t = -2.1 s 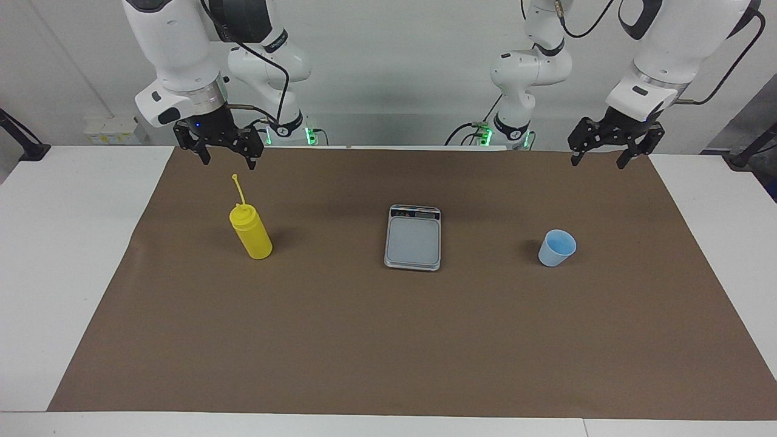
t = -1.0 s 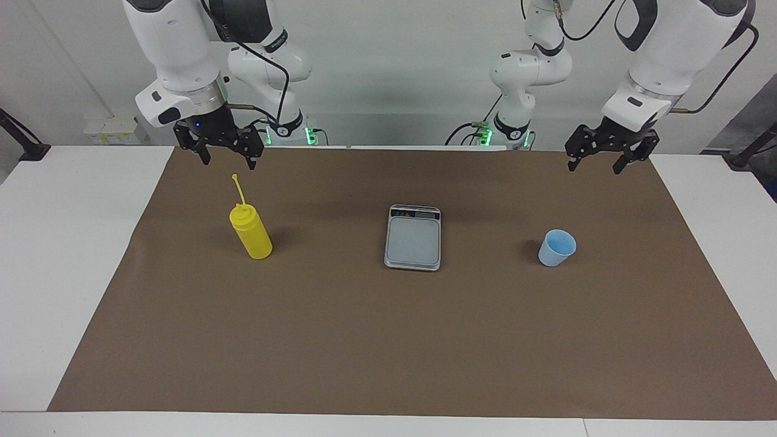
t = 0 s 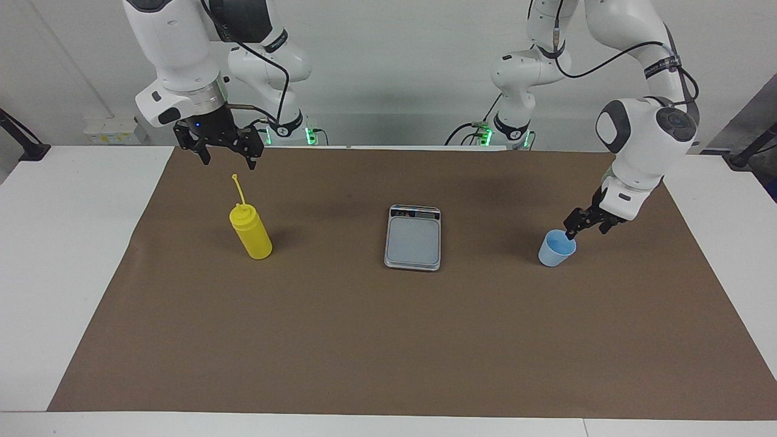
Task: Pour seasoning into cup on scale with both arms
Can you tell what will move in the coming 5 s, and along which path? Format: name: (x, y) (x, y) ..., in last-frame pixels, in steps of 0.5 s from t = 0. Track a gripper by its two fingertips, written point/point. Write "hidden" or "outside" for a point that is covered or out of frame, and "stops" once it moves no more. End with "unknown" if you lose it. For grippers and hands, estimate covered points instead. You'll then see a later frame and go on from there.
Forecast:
blue plastic cup: (557, 248) (557, 248) (559, 246) (565, 239) (512, 221) (465, 221) (422, 226) stops
robot's left gripper: (573, 237)/(604, 231) (558, 244)/(586, 236) (558, 250)/(574, 246) (574, 242)/(575, 242) (529, 222)/(530, 222) (454, 218)/(455, 218) (425, 227)/(427, 227) (426, 232)/(430, 232) (455, 230)/(488, 227) (528, 200)/(568, 200) (573, 163)/(617, 163)
robot's right gripper: (209, 161)/(251, 166) (209, 161)/(251, 166) (209, 161)/(251, 166) (209, 161)/(251, 166) (209, 161)/(251, 166) (209, 161)/(251, 166) (209, 161)/(251, 166) (209, 165)/(251, 170) (208, 166)/(244, 175) (210, 173)/(235, 191) (195, 193)/(210, 218)

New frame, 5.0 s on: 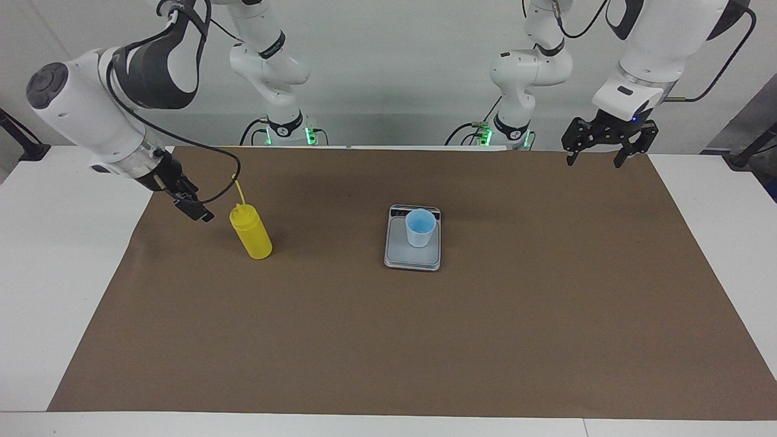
yellow squeeze bottle: (250, 231) (250, 231) (251, 231) (253, 230) (277, 231) (309, 233) (337, 231) (350, 231) (358, 236) stops
robot's left gripper: (572, 164)/(616, 165) (574, 164)/(617, 166) (586, 159)/(628, 160) (585, 157)/(627, 158) (586, 157)/(628, 158) stops
robot's right gripper: (195, 192)/(210, 216) (207, 212)/(215, 241) (221, 225)/(225, 255) (248, 226)/(250, 254) (275, 225)/(277, 245) (307, 230)/(309, 249) (333, 227)/(337, 245) (344, 226)/(348, 245) (351, 229)/(358, 248) (350, 231)/(359, 249) (353, 233)/(365, 250)

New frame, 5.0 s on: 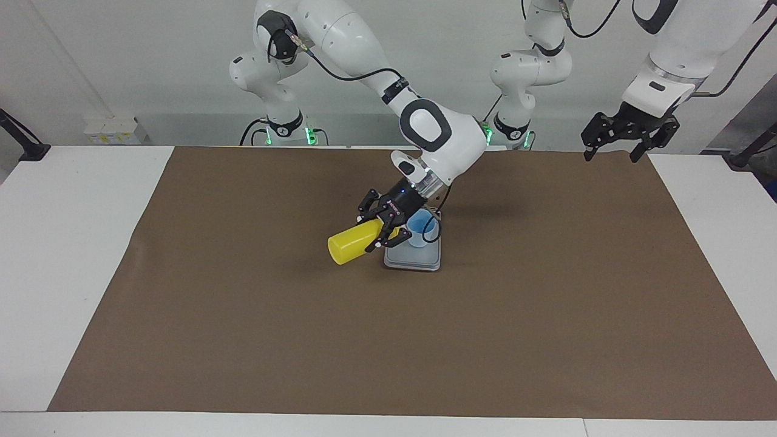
yellow squeeze bottle: (363, 238) (368, 240) (371, 242) (371, 241) (365, 236) (341, 219) (321, 208) (296, 209) (266, 211) (266, 219) (269, 226)
robot's right gripper: (354, 233)/(366, 250) (358, 236)/(371, 253) (362, 238)/(377, 254) (362, 238)/(377, 254) (359, 232)/(372, 248) (333, 214)/(340, 232) (314, 204)/(318, 224) (291, 207)/(293, 227) (270, 209)/(269, 227) (271, 217)/(270, 234) (272, 214)/(271, 236)

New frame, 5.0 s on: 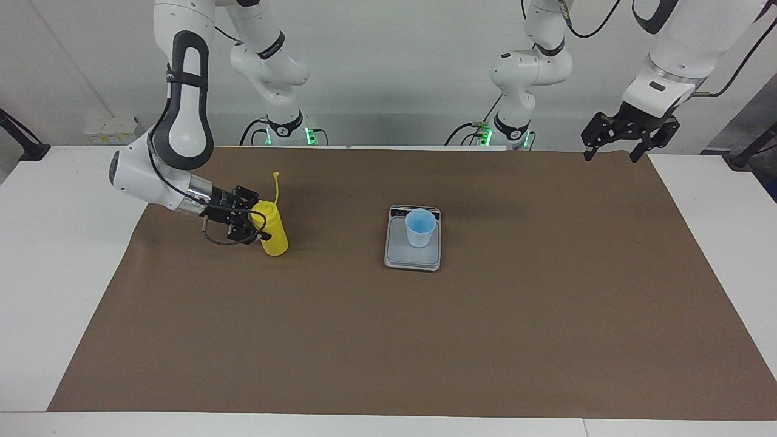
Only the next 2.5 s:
robot's right gripper: (271, 214)/(270, 237) (250, 211)/(251, 237) (218, 202)/(234, 222) (221, 193)/(256, 203) (224, 179)/(267, 184) (214, 160)/(258, 163)

